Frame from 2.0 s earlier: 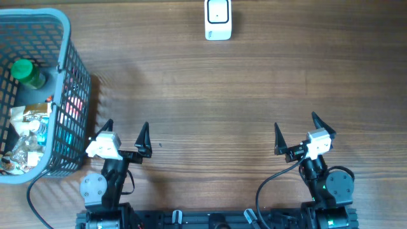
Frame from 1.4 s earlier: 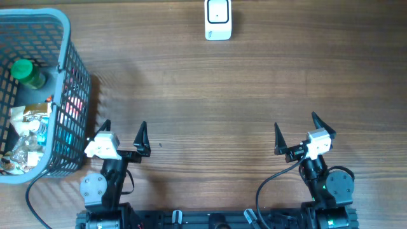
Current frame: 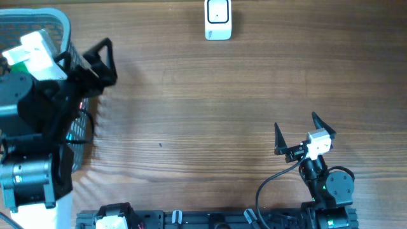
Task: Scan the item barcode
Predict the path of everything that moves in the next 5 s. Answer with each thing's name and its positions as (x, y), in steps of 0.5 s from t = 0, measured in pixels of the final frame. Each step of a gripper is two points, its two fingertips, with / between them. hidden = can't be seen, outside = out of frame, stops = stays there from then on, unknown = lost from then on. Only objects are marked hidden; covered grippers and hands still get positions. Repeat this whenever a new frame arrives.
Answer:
blue mouthwash bottle: (52, 132) (52, 132) (52, 132) (52, 132) (52, 132) (52, 132) (52, 132) (51, 131) (46, 126) (34, 108) (32, 93)
robot's left gripper: (69, 54)/(105, 42) outside (14, 144)/(11, 108) (40, 149)/(45, 117) (44, 148)/(48, 120) (49, 148)/(53, 117) (44, 148)/(58, 117) (46, 144)/(57, 121) (40, 135)/(50, 111) (30, 122)/(39, 97) (26, 107)/(33, 81)

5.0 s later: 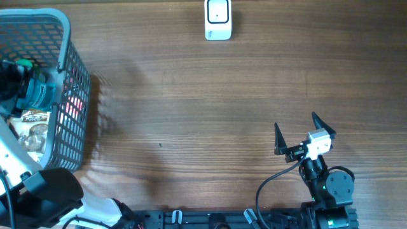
blue mouthwash bottle: (32, 93) (37, 52) (66, 28) (109, 14) (167, 41) (198, 75) (200, 83) (205, 82) (206, 81) (203, 72) (201, 71)
robot's left gripper: (26, 107)/(33, 81) (34, 57)/(33, 29) (40, 44)/(35, 16) (102, 30)/(108, 5) (156, 48)/(171, 30) (189, 78)/(206, 66) (195, 85)/(207, 70) (206, 86)/(204, 68) (207, 92)/(205, 64) (195, 76)/(203, 47) (174, 53)/(203, 42)

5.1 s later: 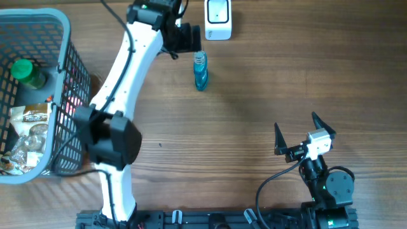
green-lidded jar: (28, 74) (28, 74) (28, 74) (28, 74) hidden hidden hidden (33, 74) (44, 76) (49, 73) (49, 73)
robot's left gripper: (166, 49)/(197, 45) outside outside/(14, 57) (6, 86)/(34, 65) (39, 107)/(37, 79) (35, 92)/(17, 65) (27, 89)/(10, 62) (26, 105)/(9, 81) (36, 114)/(25, 90) (6, 85)/(6, 50) (4, 71)/(37, 56)

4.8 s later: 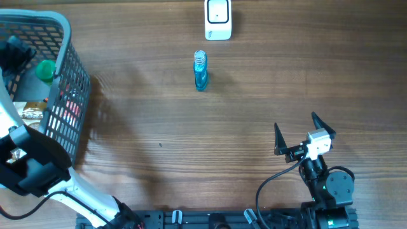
green-lidded jar: (49, 73) (49, 73) (49, 71) (48, 68) (41, 61) (29, 52) (34, 59) (21, 40) (59, 16) (112, 17) (157, 32)
robot's left gripper: (7, 83)/(29, 56) (24, 75)/(55, 66) (37, 73)/(58, 68) (42, 74)/(58, 70) (26, 59)/(45, 55) (8, 48)/(30, 43) (19, 61)/(39, 56) (3, 40)/(25, 34) (26, 17)/(47, 14) (91, 2)/(112, 4) (149, 27)/(165, 30)

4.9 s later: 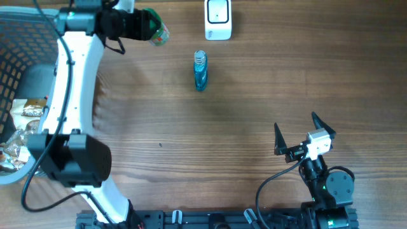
green-lidded jar: (155, 27) (165, 48) (174, 66) stops
black and red packet: (64, 87) (64, 87) (64, 87) (64, 87) (64, 87) (64, 87) (64, 87) (62, 88) (32, 62) (75, 74) (160, 114)
small red and white pack: hidden hidden (68, 111) (68, 111) (68, 111) (68, 111) (68, 111) (66, 119) (64, 124) stops
robot's left gripper: (140, 22)/(157, 24) (169, 47)/(183, 49) (163, 61)/(184, 65) (123, 10)/(160, 15) outside (50, 116)/(58, 87) (63, 119)/(70, 93) (62, 96)/(62, 96) (20, 70)/(20, 70) (123, 29)/(123, 29) (159, 100)/(159, 100)

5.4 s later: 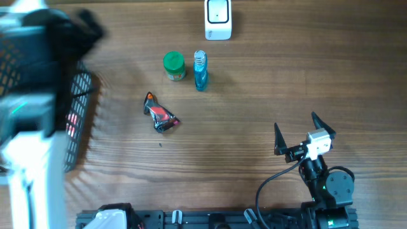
small red and white pack: (64, 124) (64, 124) (64, 124) (64, 124) (58, 84) (72, 35) (129, 62) (186, 89) (220, 106) stops
robot's left gripper: (61, 45)/(92, 17) (7, 128)/(14, 92) (55, 136)/(63, 106) (62, 137)/(66, 117) outside (146, 40)/(161, 30) (221, 86)/(234, 86) (214, 79)/(248, 79) outside outside outside/(12, 45)

